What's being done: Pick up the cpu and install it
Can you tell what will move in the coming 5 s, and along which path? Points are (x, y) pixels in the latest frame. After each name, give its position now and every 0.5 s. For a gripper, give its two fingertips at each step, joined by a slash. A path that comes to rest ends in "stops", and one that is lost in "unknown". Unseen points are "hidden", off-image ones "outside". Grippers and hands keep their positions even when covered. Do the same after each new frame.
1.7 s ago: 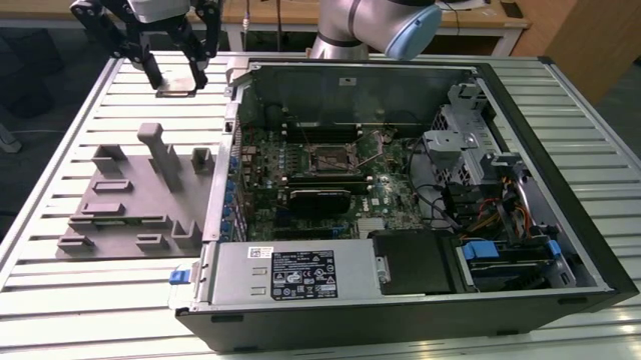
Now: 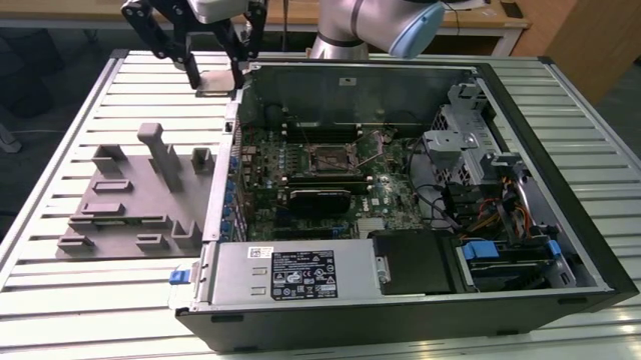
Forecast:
square silver CPU: (217, 83) (227, 82) (238, 82) (250, 82) (263, 82) (273, 84) (281, 86) (288, 92) (294, 98) (299, 103) (303, 108)
gripper: (236, 85)/(199, 85) (247, 85)/(210, 85) (258, 85)/(222, 85) (270, 85)/(233, 85) (282, 85)/(245, 85) (292, 85)/(256, 85) (300, 87)/(265, 87) (308, 93)/(273, 93) (313, 99)/(278, 99) (317, 104)/(284, 104) (321, 110)/(287, 110)

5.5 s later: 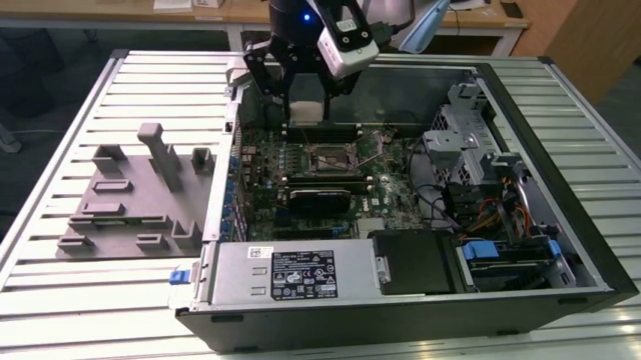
square silver CPU: (306, 113) (308, 118) (310, 123) (314, 127) (317, 129) (321, 130) (323, 131) (325, 131) stops
gripper: (323, 115)/(290, 115) (325, 120)/(292, 120) (326, 124)/(294, 124) (329, 128)/(298, 128) (333, 130)/(302, 130) (336, 132)/(306, 132) (338, 133)/(308, 133) (340, 133)/(310, 133) stops

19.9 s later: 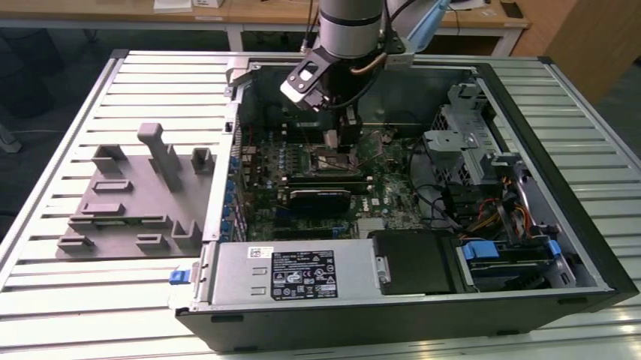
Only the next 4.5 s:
square silver CPU: (337, 139) (337, 140) (337, 141) (337, 141) (337, 142) (336, 144) (335, 147) (335, 149) stops
gripper: (343, 151)/(339, 132) (343, 153)/(339, 134) (342, 154)/(339, 135) (342, 154)/(339, 135) (342, 155)/(339, 136) (341, 157)/(338, 138) (340, 159)/(337, 141) (340, 162)/(337, 144) stops

